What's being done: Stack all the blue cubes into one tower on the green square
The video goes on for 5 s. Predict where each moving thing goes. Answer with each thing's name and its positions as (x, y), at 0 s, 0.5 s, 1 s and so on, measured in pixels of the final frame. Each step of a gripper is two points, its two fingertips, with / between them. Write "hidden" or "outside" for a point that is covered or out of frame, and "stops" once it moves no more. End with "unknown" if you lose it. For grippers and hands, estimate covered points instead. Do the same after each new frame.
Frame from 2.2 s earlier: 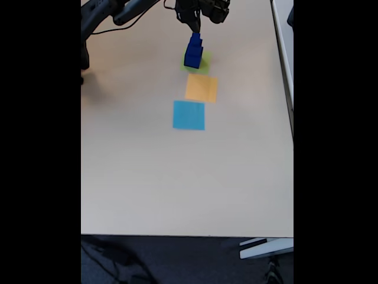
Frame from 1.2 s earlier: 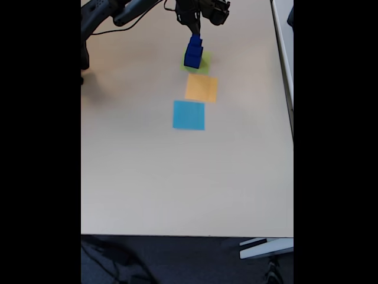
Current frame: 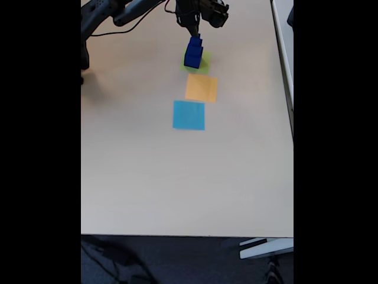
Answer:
gripper: (198, 34)/(198, 35) (198, 34)/(198, 35) (198, 34)/(198, 35) (198, 34)/(197, 36) (198, 34)/(197, 36) (197, 33)/(197, 35) (198, 29)/(198, 29) (205, 14)/(205, 14) outside (177, 9)/(177, 9) (154, 34)/(154, 34)

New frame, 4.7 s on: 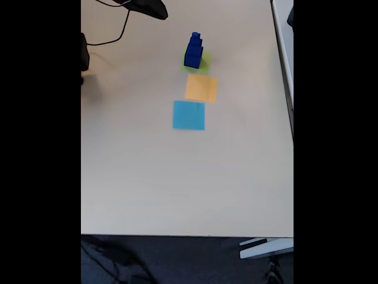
gripper: (167, 18)/(167, 18) (150, 44)/(150, 44) (143, 61)/(143, 61) (140, 64)/(140, 64) (136, 66)/(136, 66) (135, 67)/(135, 67) (135, 69)/(135, 69) (135, 71)/(135, 71) stops

